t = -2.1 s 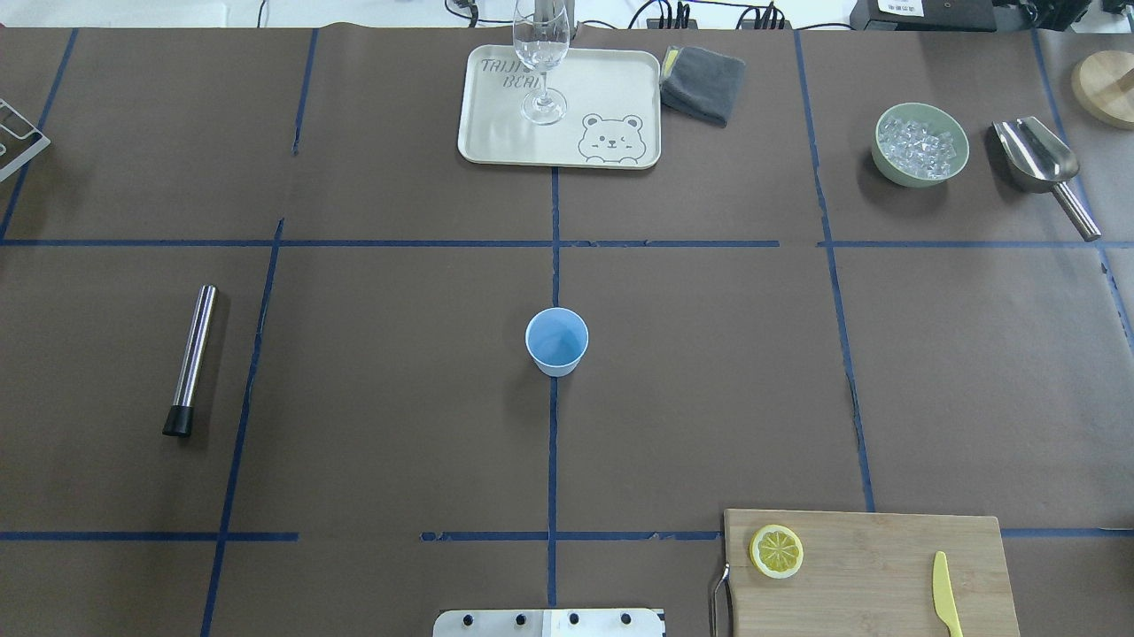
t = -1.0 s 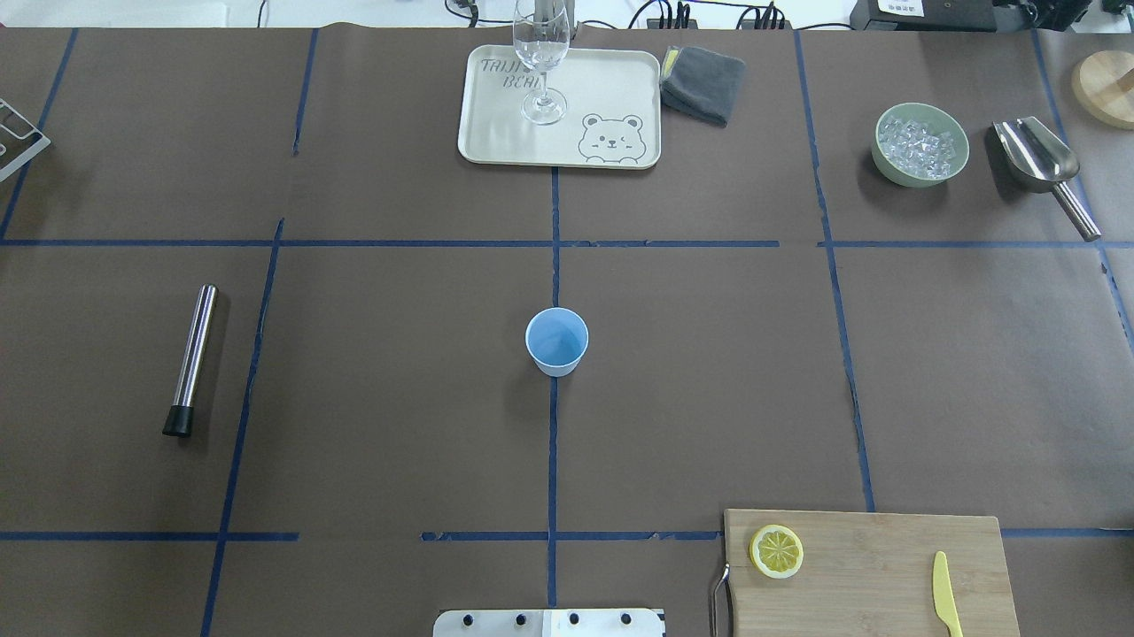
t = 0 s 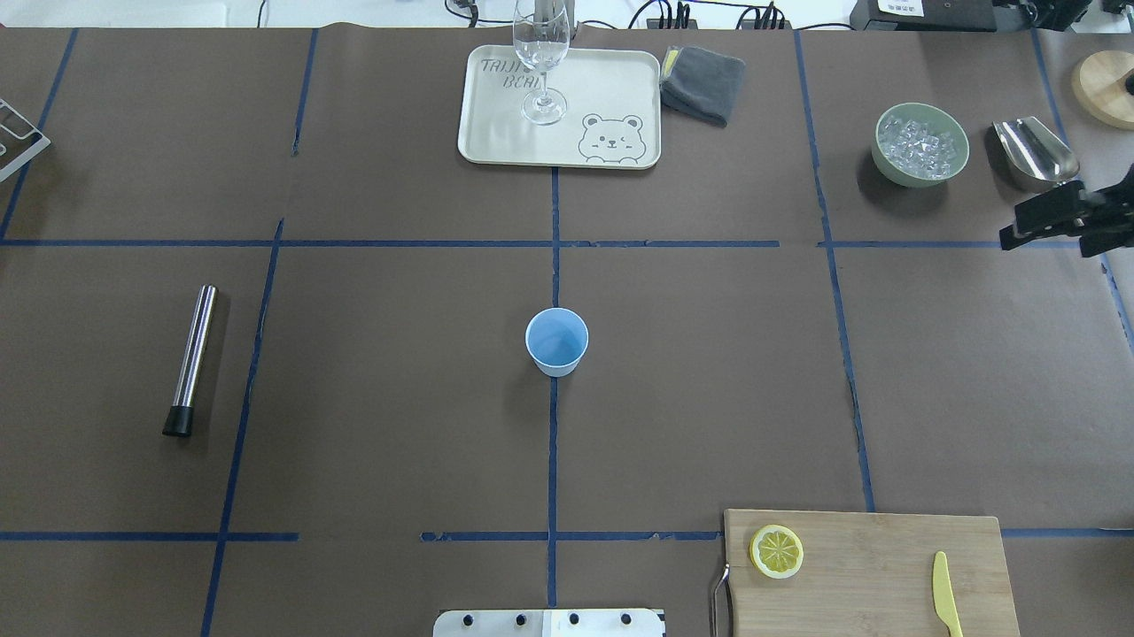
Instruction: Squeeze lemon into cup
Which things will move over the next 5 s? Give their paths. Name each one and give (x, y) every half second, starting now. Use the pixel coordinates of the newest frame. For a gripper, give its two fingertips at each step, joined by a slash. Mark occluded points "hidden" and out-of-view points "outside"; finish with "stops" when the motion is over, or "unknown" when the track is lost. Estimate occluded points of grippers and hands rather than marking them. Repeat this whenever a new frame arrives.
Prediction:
lemon slice: (776, 550) (776, 550) (776, 550) (776, 550) (776, 550) (776, 550) (776, 550) (775, 550) (774, 549) (772, 539) (764, 530)
robot's left gripper: outside outside outside outside/(7, 204) stops
robot's right gripper: (992, 249)/(1063, 256) (868, 327)/(940, 336) (771, 429)/(843, 442) (735, 513)/(806, 523) (731, 543)/(801, 552) (730, 546)/(800, 554) (732, 546)/(802, 555) (735, 549)/(795, 557) (742, 549)/(789, 555) (744, 540)/(789, 547) (755, 534)/(780, 538)

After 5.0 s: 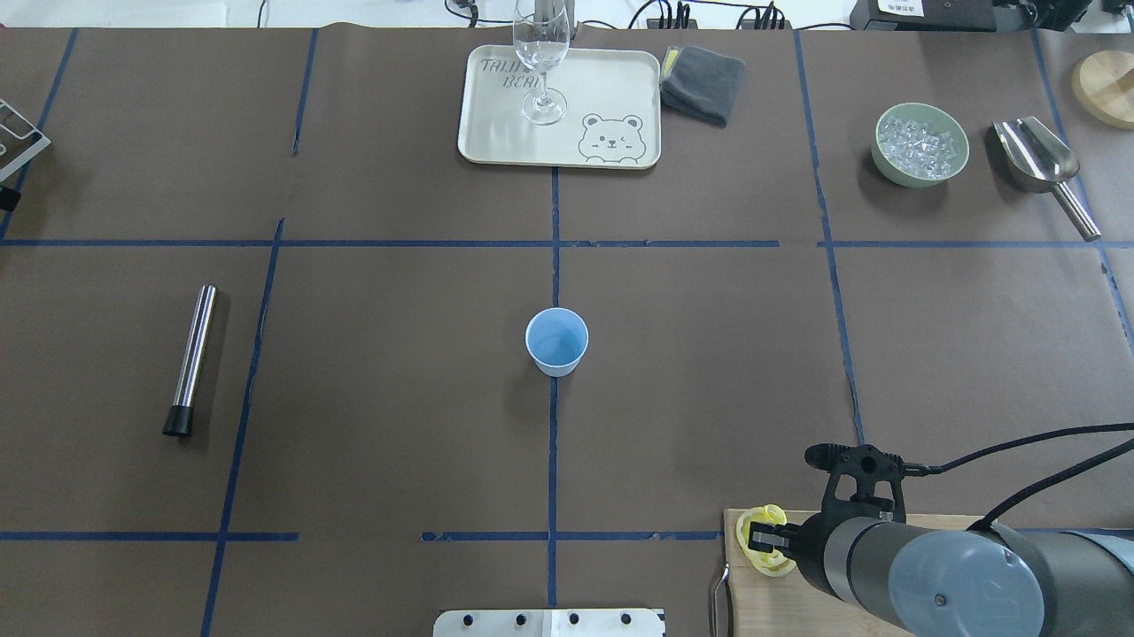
lemon slice: (764, 529) (766, 528) (767, 518) (739, 486) (680, 438) (623, 390) (571, 343) (566, 335) (569, 333) (564, 335) (560, 341)
robot's right gripper: (757, 534)/(778, 537) (761, 532)/(773, 534) (757, 523)/(773, 526) (751, 501)/(761, 503) (707, 453)/(717, 456) (616, 378)/(626, 382) (562, 331)/(571, 334) (564, 324)/(573, 328) (559, 323)/(580, 331) (542, 316)/(582, 331) (534, 312)/(584, 332)

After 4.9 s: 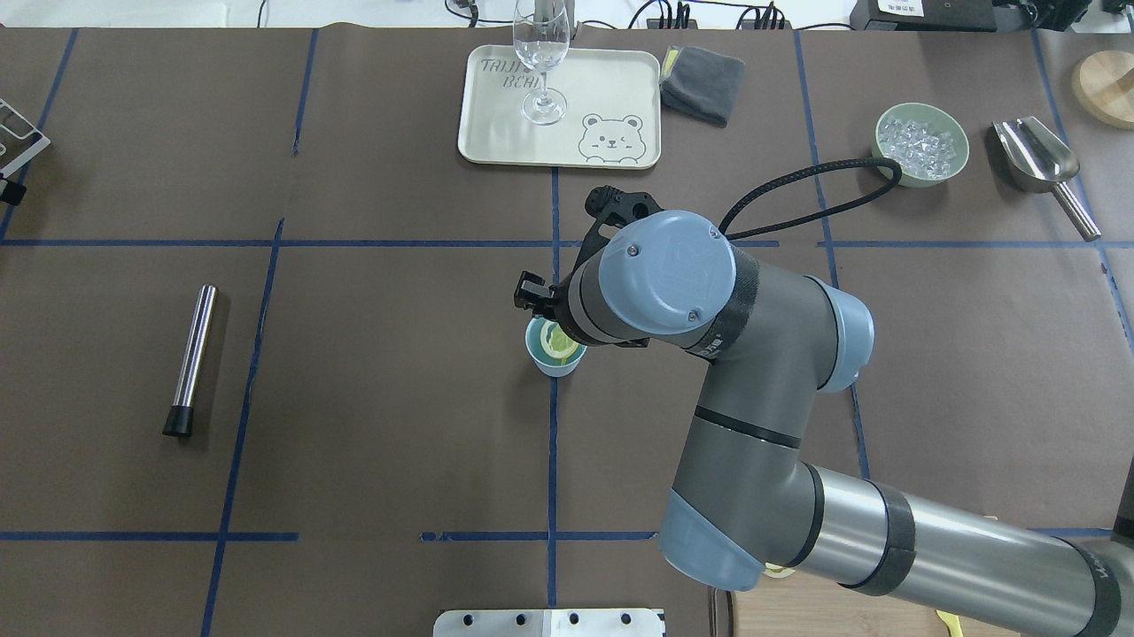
steel muddler with black tip: (191, 361) (191, 361) (191, 361) (191, 361) (191, 361) (191, 361) (191, 361) (191, 361) (190, 360) (185, 339) (199, 276)
robot's left gripper: outside/(18, 197) outside/(20, 197) (29, 221)/(96, 234) (97, 290)/(165, 295) (141, 309)/(208, 312) (158, 323)/(223, 328) (166, 325)/(230, 330) (165, 328)/(227, 332) (177, 331)/(220, 334) (193, 315)/(212, 317) (190, 236)/(210, 239)
robot's right gripper: (537, 313)/(582, 331) (527, 309)/(595, 336) (574, 306)/(644, 326) (715, 269)/(788, 270) (882, 228)/(954, 216) (1028, 204)/(1092, 191) (1072, 203)/(1132, 191) (1078, 200)/outside (1080, 199)/outside (1080, 196)/outside (1082, 190)/outside

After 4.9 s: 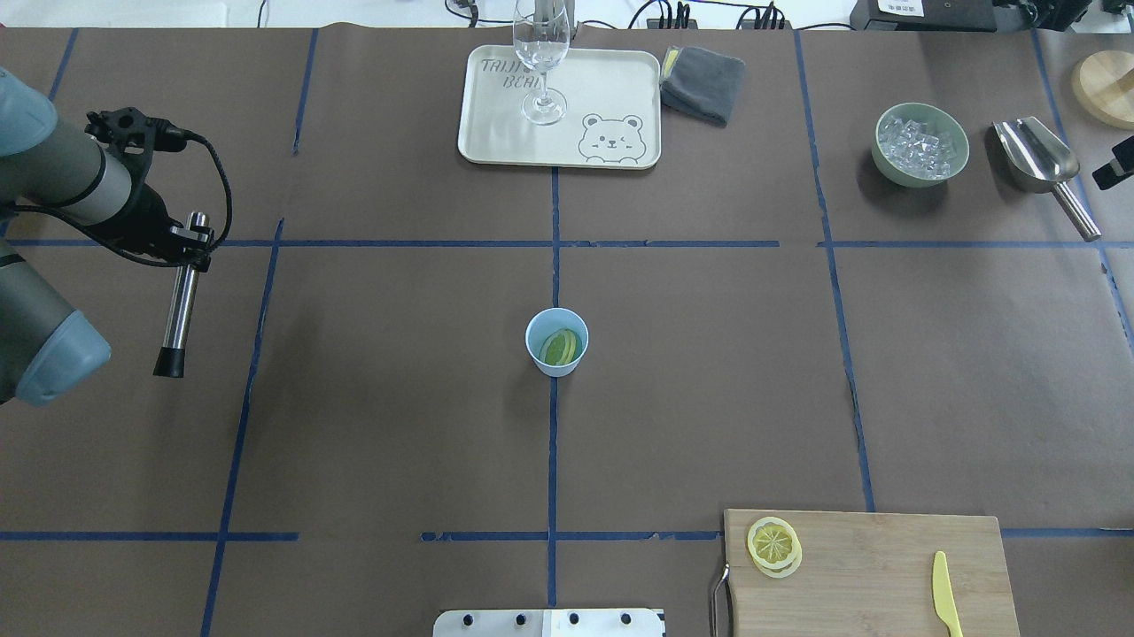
steel muddler with black tip: (182, 296) (259, 205) (319, 180) (377, 164) (437, 151) (500, 192) (507, 206) (523, 236) (538, 265) (553, 294) (555, 305)
robot's left gripper: (186, 254)/(207, 257) (243, 164)/(265, 168) (341, 153)/(362, 160) (379, 96)/(401, 103) (429, 114)/(452, 121) (491, 162)/(514, 169) (495, 186)/(519, 192) (519, 222)/(544, 230) (536, 233)/(559, 241) (543, 261)/(566, 270) (544, 287)/(565, 295)
robot's right gripper: (1082, 191)/outside (1086, 194)/outside outside outside outside stops

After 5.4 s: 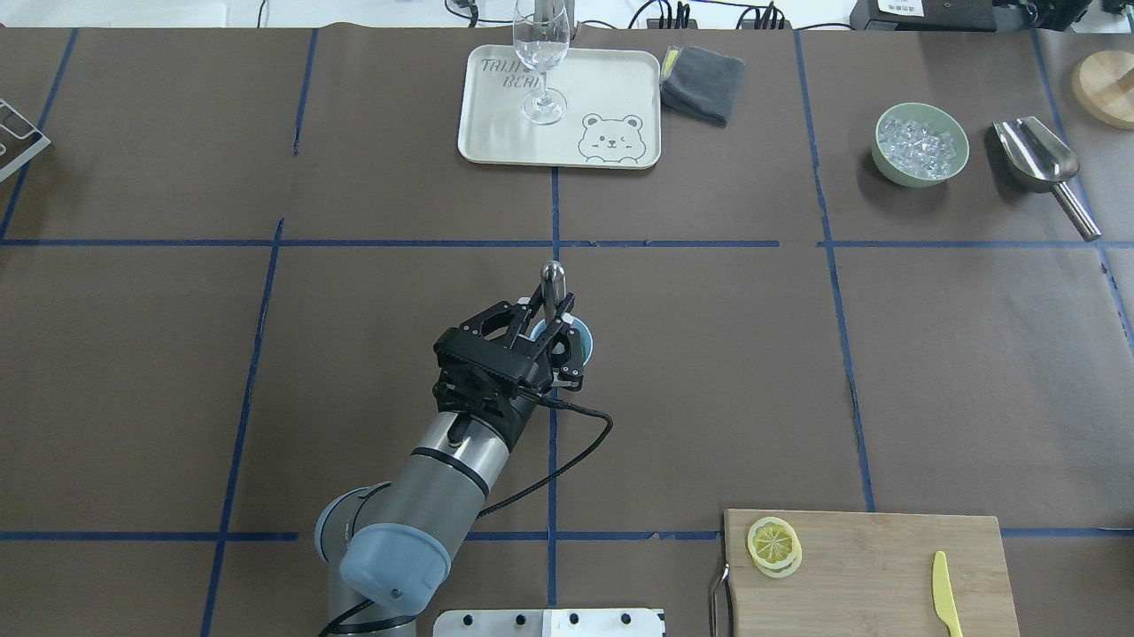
steel muddler with black tip: (556, 315) (553, 279) (549, 243) (479, 211) (397, 219) (252, 277) (174, 306) (147, 327) (153, 338) (190, 350) (211, 364)
robot's left gripper: (549, 287)/(570, 295) (558, 272)/(581, 282) (556, 209)/(580, 224) (476, 160)/(494, 180) (359, 214)/(371, 233) (241, 255)/(252, 268) (181, 263)/(196, 269) (147, 294)/(165, 297) (156, 302)/(175, 303) (186, 318)/(205, 319) (223, 339)/(242, 340)

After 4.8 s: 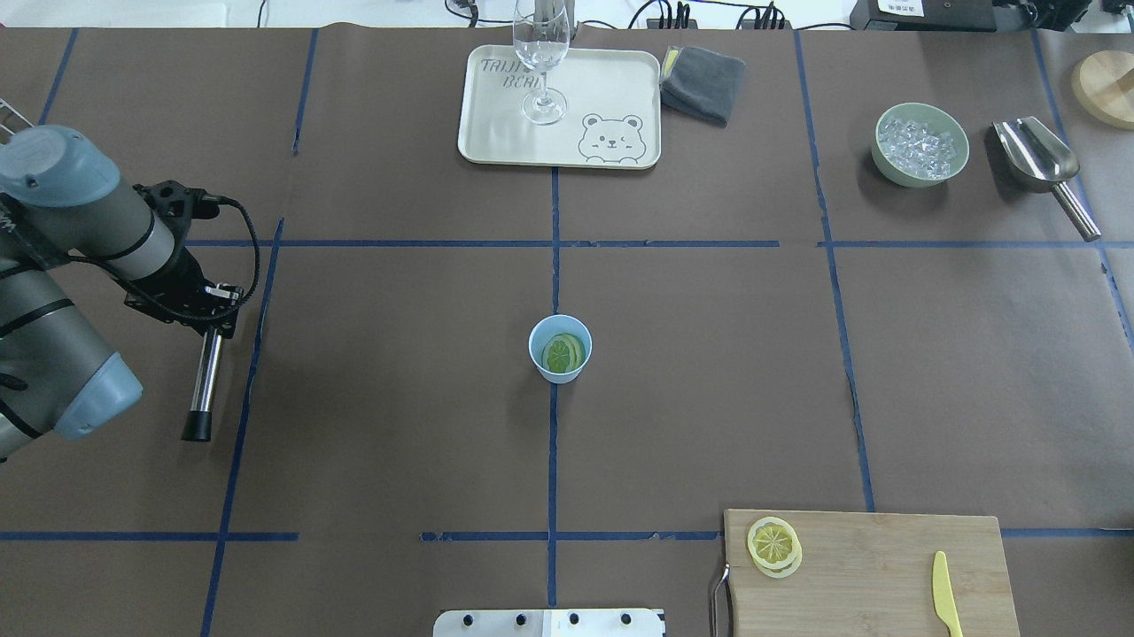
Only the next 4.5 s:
robot's left gripper: (209, 332)/(228, 333) (221, 338)/(240, 339) (209, 333)/(237, 335) (183, 306)/(250, 311) (138, 234)/(209, 237) (1, 157)/(78, 173) outside outside outside outside

